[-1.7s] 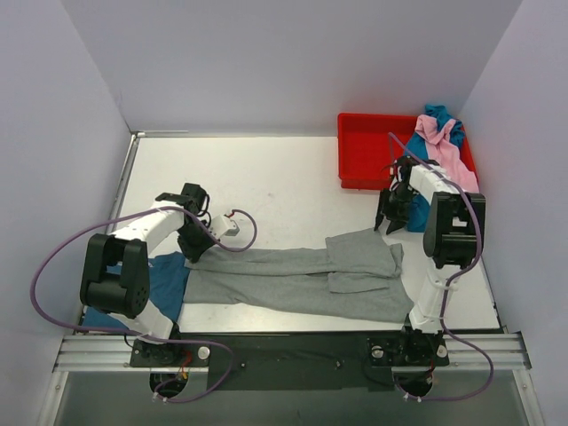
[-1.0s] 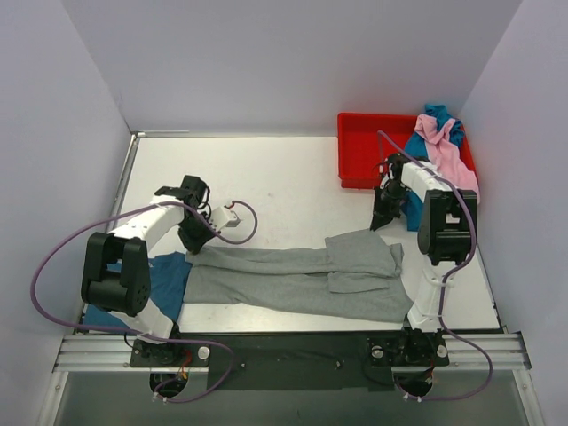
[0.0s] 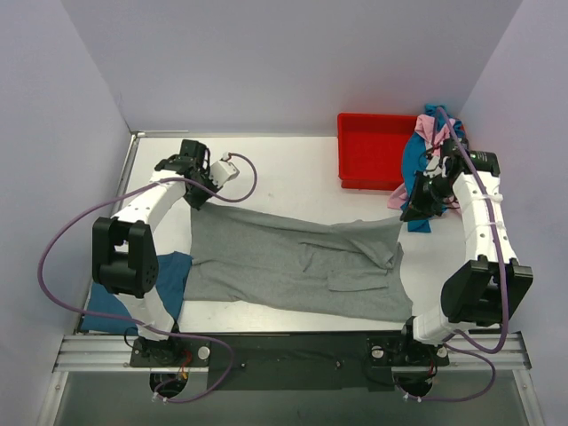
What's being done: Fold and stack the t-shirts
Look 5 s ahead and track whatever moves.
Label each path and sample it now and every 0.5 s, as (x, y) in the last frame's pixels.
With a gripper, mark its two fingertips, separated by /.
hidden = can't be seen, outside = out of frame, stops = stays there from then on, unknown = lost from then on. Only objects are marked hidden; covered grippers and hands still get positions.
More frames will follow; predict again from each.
grey t-shirt: (296, 264) (298, 272) (300, 280) stops
robot's left gripper: (200, 205)/(200, 205) (198, 257)/(198, 257) (190, 262)/(190, 262) (197, 232)/(202, 244) (341, 223)/(343, 229) (352, 258)/(355, 264) (353, 266)/(354, 269) (355, 265)/(356, 267) (352, 259)/(352, 259) (338, 250)/(338, 250) (329, 253)/(329, 253)
robot's right gripper: (401, 219)/(403, 220) (395, 264)/(397, 265) (403, 273)/(406, 274) (393, 281)/(396, 282) (387, 283)/(389, 284) (385, 281)/(387, 283) (384, 283)/(386, 284) (384, 283)/(386, 284) (386, 275)/(388, 276) (382, 262)/(384, 263) (379, 250)/(381, 252)

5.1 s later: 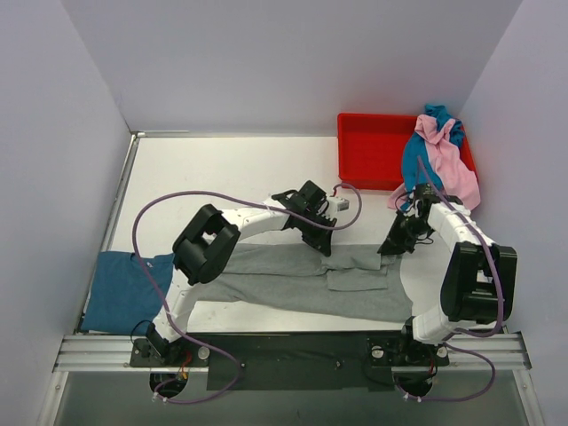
grey t-shirt: (300, 280) (300, 280) (300, 280) (300, 280) (300, 280) (302, 277) (306, 270) (311, 264) (306, 265) (288, 267) (271, 265)
robot's left gripper: (330, 254)/(330, 254) (330, 255)/(330, 255) (330, 256)/(330, 256) (329, 241)/(335, 248) (247, 209)/(256, 217) (192, 227)/(201, 236) (201, 231)/(209, 240) (207, 241)/(212, 248) (205, 254)/(205, 254) (188, 290)/(188, 290) (183, 298)/(183, 298)
robot's right gripper: (379, 252)/(382, 254) (379, 250)/(385, 253) (372, 274)/(374, 275) (379, 265)/(381, 267) (392, 250)/(406, 258) (390, 241)/(393, 242) (397, 220)/(399, 221) (394, 221)/(396, 222) (385, 213)/(387, 213) (339, 202)/(341, 202) (295, 199)/(297, 199)

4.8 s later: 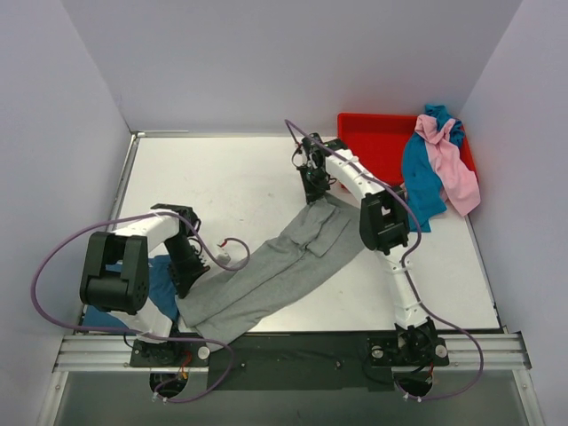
grey t-shirt: (272, 267) (270, 261) (269, 256) (269, 256) (269, 256) (269, 257) (273, 257) stops
robot's left gripper: (184, 297)/(184, 297) (183, 298)/(183, 298) (180, 291)/(182, 297) (214, 207)/(217, 210) (288, 185)/(291, 188) (304, 192)/(308, 195) (306, 185)/(316, 197) (242, 164)/(254, 175) (181, 262)/(191, 270) (187, 283)/(194, 290) (189, 287)/(196, 295)
robot's right gripper: (308, 203)/(310, 202) (291, 181)/(293, 181) (291, 171)/(303, 174) (343, 173)/(353, 176) (357, 202)/(364, 206) (358, 206)/(360, 207) (362, 201)/(371, 207) (297, 206)/(318, 193) (258, 304)/(251, 283) (243, 346)/(228, 330) (229, 341)/(225, 336)

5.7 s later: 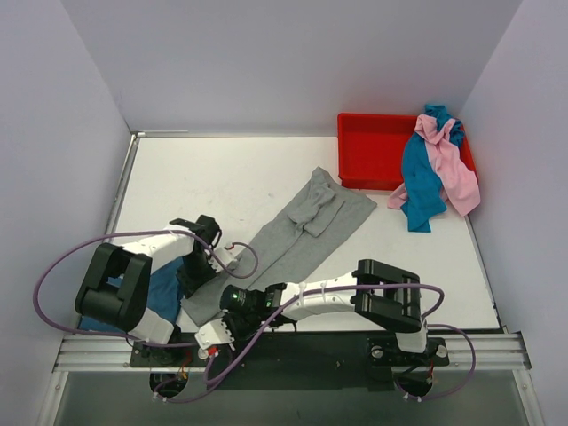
grey t-shirt: (276, 256) (280, 254) (296, 242) (305, 234) (308, 233) stops
robot's left gripper: (190, 297)/(190, 297) (198, 294)/(198, 294) (219, 268)/(219, 268) (256, 236)/(256, 236) (279, 223)/(279, 223) (285, 226)/(286, 228) (281, 212)/(283, 214) (299, 233)/(300, 234) (297, 211)/(299, 213) (260, 209)/(263, 222) (270, 252)/(264, 264)
robot's right gripper: (231, 335)/(230, 333) (240, 332)/(238, 330) (249, 300)/(249, 297) (286, 264)/(287, 262) (309, 247)/(311, 245) (322, 247)/(328, 245) (331, 237)/(336, 236) (317, 257)/(319, 257) (328, 256)/(330, 257) (291, 280)/(301, 258) (297, 309)/(299, 288)

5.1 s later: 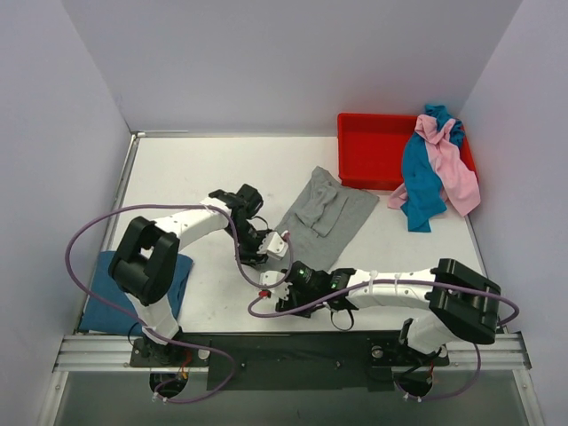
grey t-shirt: (311, 233) (311, 234) (301, 244) (287, 258) (293, 254) (302, 247) (305, 244) (306, 240) stops
robot's left gripper: (266, 258)/(260, 270) (262, 266)/(262, 266) (254, 272)/(254, 272) (252, 262)/(252, 262) (281, 227)/(281, 227) (297, 209)/(297, 209) (298, 180)/(306, 189) (290, 200)/(293, 202) (283, 229)/(286, 230) (277, 190)/(286, 193) (286, 201)/(292, 204)
robot's right gripper: (293, 306)/(295, 288) (299, 295)/(299, 292) (302, 294)/(302, 291) (303, 289)/(304, 286) (331, 248)/(333, 248) (340, 233)/(342, 234) (353, 220)/(360, 222) (341, 223)/(344, 223) (343, 215)/(345, 216) (343, 211)/(359, 214) (327, 265)/(342, 270)

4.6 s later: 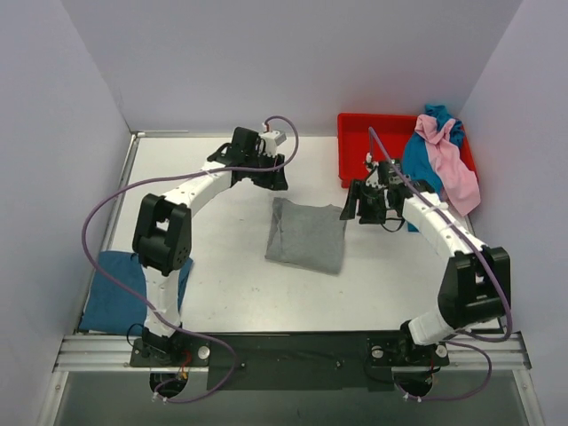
grey t-shirt: (307, 236) (307, 236) (305, 233) (305, 233) (290, 242) (263, 258) (230, 277) (167, 284) (122, 288) stops
robot's left gripper: (279, 185)/(288, 188) (288, 203)/(291, 203) (286, 196)/(286, 196) (260, 192)/(279, 194) (268, 228)/(287, 227) (283, 228)/(283, 228) (216, 255)/(216, 255) (147, 260)/(147, 260) (98, 272)/(98, 272) (74, 261)/(94, 281) (90, 221)/(119, 236)
robot's right gripper: (341, 219)/(358, 222) (325, 265)/(338, 269) (326, 266)/(329, 267) (335, 247)/(351, 254) (348, 247)/(365, 252) (356, 248)/(373, 253) (356, 250)/(374, 254) (351, 233)/(369, 235) (350, 232)/(368, 234) (352, 231)/(369, 232) (354, 230)/(373, 230)

